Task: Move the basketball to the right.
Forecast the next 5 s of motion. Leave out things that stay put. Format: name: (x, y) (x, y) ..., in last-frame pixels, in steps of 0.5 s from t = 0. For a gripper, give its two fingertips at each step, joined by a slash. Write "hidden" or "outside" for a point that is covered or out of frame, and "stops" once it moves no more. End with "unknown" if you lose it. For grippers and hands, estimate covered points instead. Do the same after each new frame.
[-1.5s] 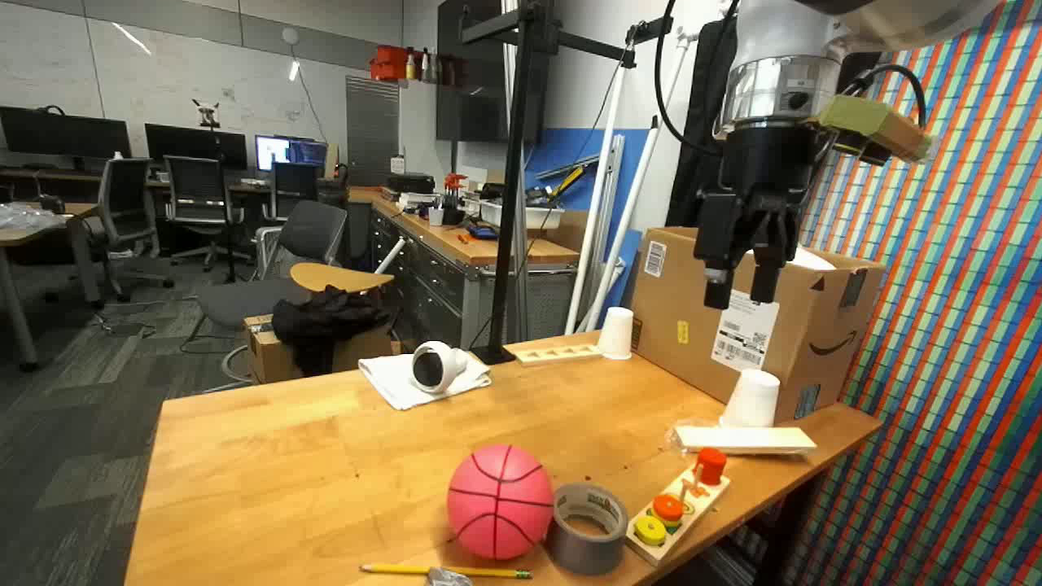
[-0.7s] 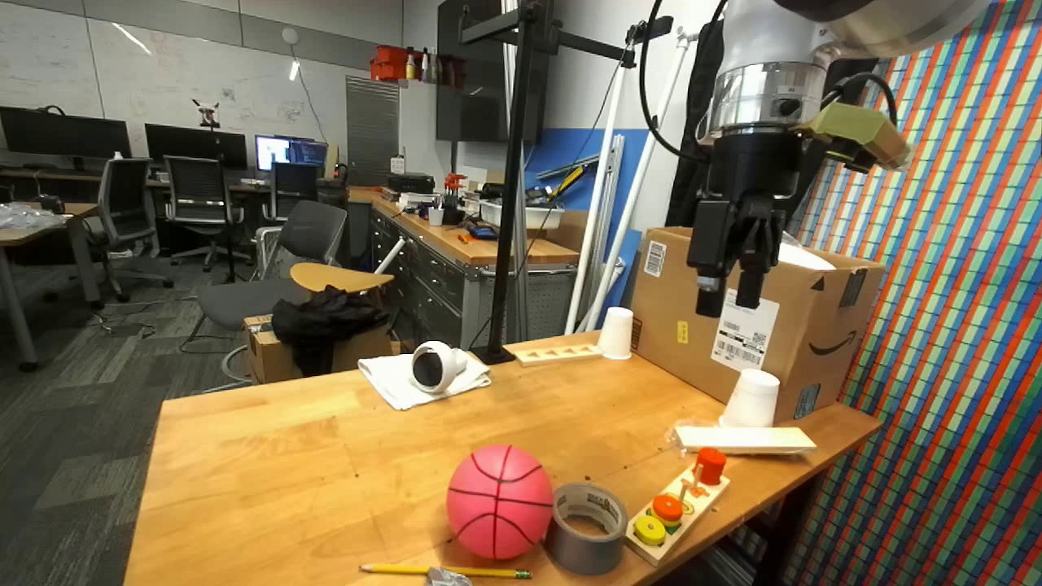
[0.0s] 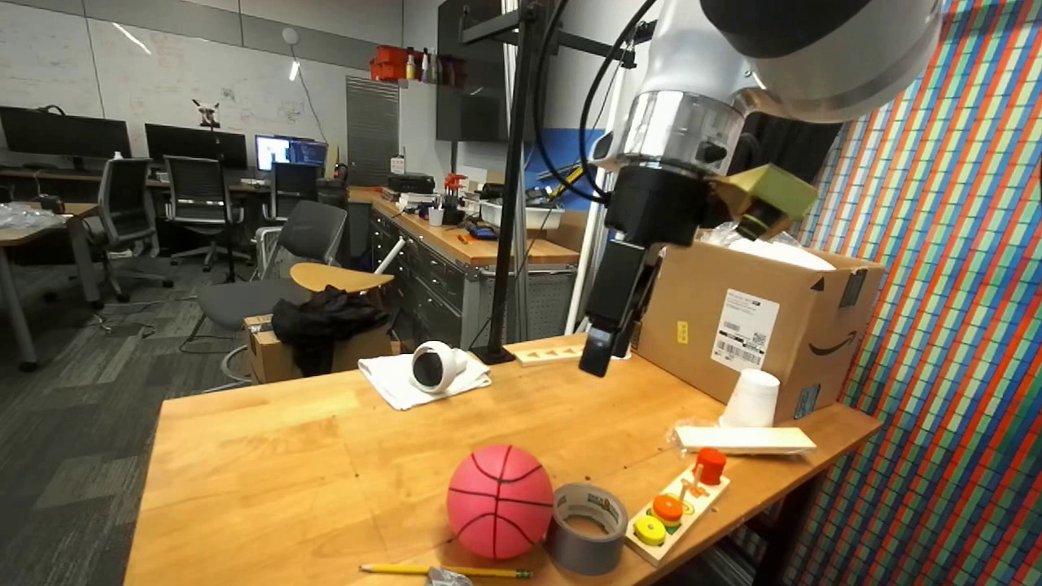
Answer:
pink basketball: (500, 501) (500, 501) (500, 501) (512, 490) (549, 456) (591, 442) (640, 452) (641, 449) (614, 442) (611, 446) (621, 451)
grey duct tape roll: (586, 527) (586, 527) (586, 527) (590, 527) (601, 526) stops
gripper: (618, 352)/(598, 370) (511, 424)/(480, 461) (450, 507)/(407, 570) (436, 560)/outside (520, 430)/(492, 466) (591, 322)/(573, 362) (587, 430)/(569, 483) (644, 461)/(630, 514) (665, 462)/(658, 510) (621, 457)/(614, 500) (596, 487)/(589, 528)

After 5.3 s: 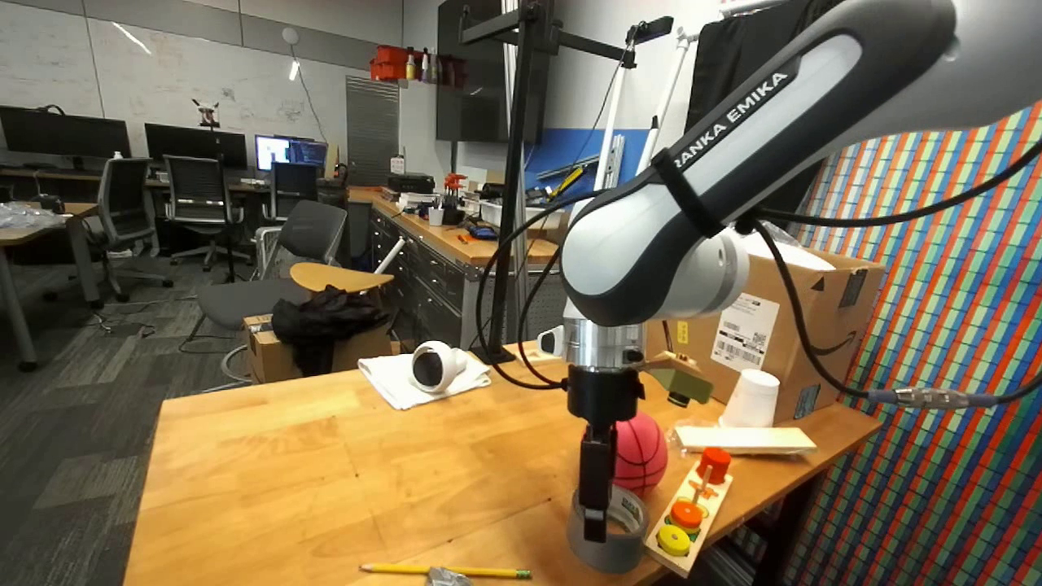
pink basketball: (625, 453) (627, 423) (643, 400) (683, 381) (668, 381) (662, 388) (674, 389) (691, 383) (685, 378) (670, 385) (665, 389)
gripper: (603, 497)/(598, 537) (620, 388)/(612, 418) (607, 348)/(597, 379) (600, 431)/(595, 473) (603, 451)/(601, 495) (601, 468)/(601, 516) (601, 486)/(599, 532) (614, 478)/(608, 513) (630, 436)/(622, 462) (655, 427)/(665, 456) (653, 432)/(684, 458)

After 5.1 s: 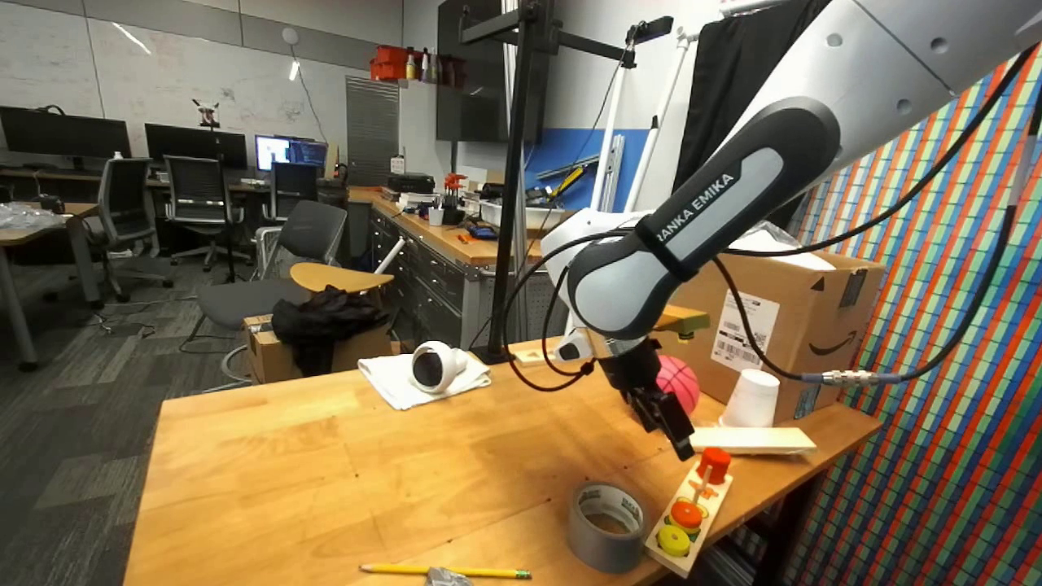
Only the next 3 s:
pink basketball: (664, 389) (672, 386) (679, 383) (690, 381) (710, 384) stops
gripper: (654, 428)/(687, 453) (626, 385)/(667, 408) (629, 384)/(665, 401) (656, 381)/(692, 388) (693, 373)/(729, 369) stops

